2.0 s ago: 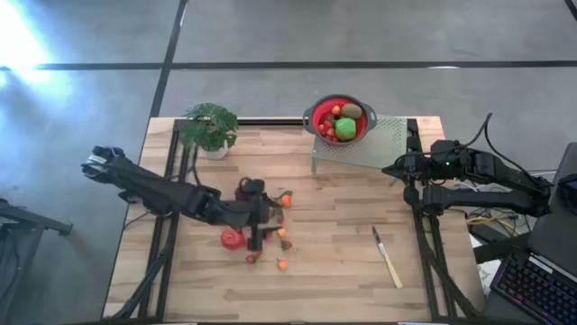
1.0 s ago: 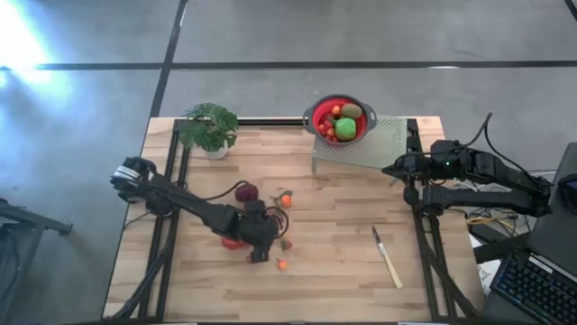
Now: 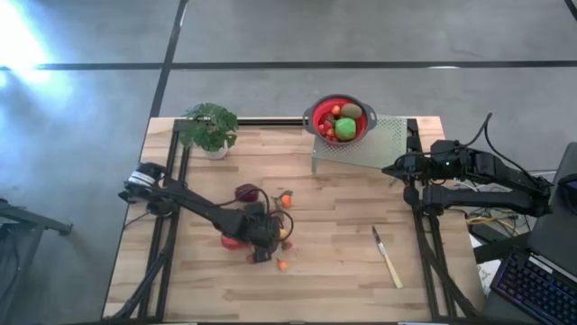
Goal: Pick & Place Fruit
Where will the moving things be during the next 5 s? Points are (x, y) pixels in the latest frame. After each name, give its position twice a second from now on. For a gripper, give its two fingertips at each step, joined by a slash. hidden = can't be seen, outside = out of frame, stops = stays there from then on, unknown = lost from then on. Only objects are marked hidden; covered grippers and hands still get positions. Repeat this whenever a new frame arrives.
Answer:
red strawberry: hidden hidden hidden hidden hidden (314, 196) (327, 152) (325, 123) (323, 119) (322, 122) (322, 125)
robot's left gripper: (268, 226)/(270, 241) (268, 229)/(270, 238) (268, 229)/(270, 239) (268, 229)/(270, 238) (287, 221)/(288, 231) (317, 186)/(319, 196) (330, 141)/(334, 151) (319, 100)/(324, 109) (322, 107)/(326, 116) (321, 110)/(326, 118) (320, 110)/(326, 122)

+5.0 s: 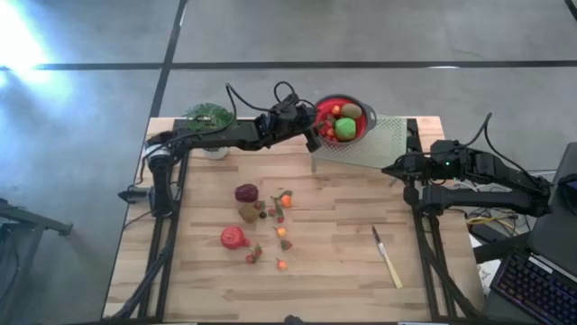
robot's left gripper: (320, 110)/(326, 122) (322, 117)/(327, 130) (312, 141)/(315, 155) (297, 175)/(297, 189) (293, 211)/(290, 226) (292, 225)/(289, 239) (288, 232)/(283, 245) (288, 237)/(283, 250) (289, 239)/(285, 251) (288, 242)/(285, 250) (288, 244)/(287, 248)

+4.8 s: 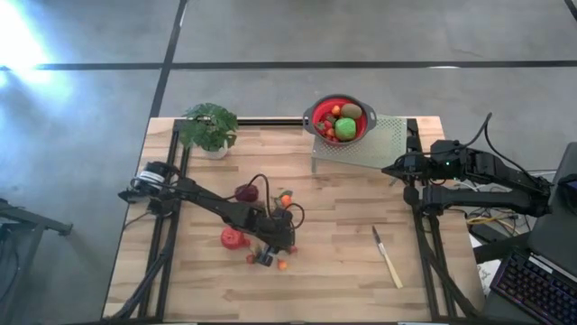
red strawberry: (292, 248) (294, 248) (296, 248) (315, 230) (333, 186) (334, 147) (325, 122) (319, 111) (319, 117) stops
robot's left gripper: (288, 243)/(286, 249) (288, 246)/(287, 246) (290, 246)/(290, 246) (308, 228)/(308, 229) (327, 189)/(327, 189) (326, 114)/(326, 114) (315, 105)/(315, 106) (313, 112)/(313, 113) (313, 114)/(314, 116) (314, 110)/(316, 118) (311, 142)/(310, 151)

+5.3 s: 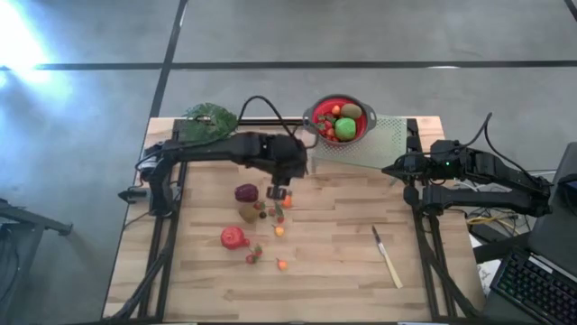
dark red strawberry: (259, 206) (259, 206) hidden hidden hidden hidden hidden hidden hidden (324, 175) (335, 138)
robot's left gripper: (292, 168)/(290, 176) (274, 192)/(273, 199) (265, 198)/(264, 205) (265, 198)/(264, 205) (264, 198)/(263, 205) (263, 201)/(262, 204) (261, 203)/(261, 203) (262, 204)/(262, 204) (285, 196)/(285, 196) (319, 180)/(319, 180) (341, 137)/(341, 137)

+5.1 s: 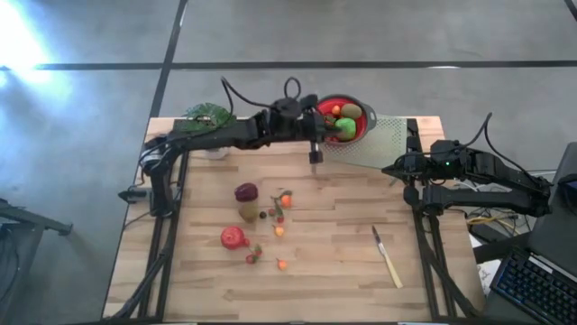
dark red strawberry: (338, 129) (331, 108) (326, 101) (326, 102) (327, 106) stops
robot's left gripper: (340, 129)/(340, 129) (334, 103)/(334, 103) (327, 100)/(327, 100) (324, 103)/(325, 104) (324, 101)/(326, 106) (322, 109)/(324, 115) (307, 152)/(307, 158) (288, 204)/(286, 211) (272, 231)/(269, 237) (255, 233)/(254, 239) (258, 239)/(256, 244)

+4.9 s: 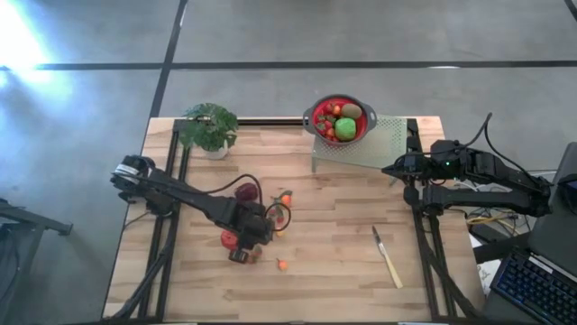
small reddish-green berry: (258, 250) (258, 250) (258, 250) (258, 250) (263, 249) (283, 244) (306, 227) (324, 188) (325, 162) (323, 141) (322, 128)
robot's left gripper: (256, 238)/(254, 243) (259, 240)/(257, 246) (259, 243)/(257, 248) (257, 245)/(257, 245) (263, 246)/(263, 246) (282, 242)/(282, 242) (302, 227)/(302, 227) (323, 187)/(323, 187) (324, 145)/(324, 145) (318, 124)/(318, 124) (319, 128)/(319, 129)

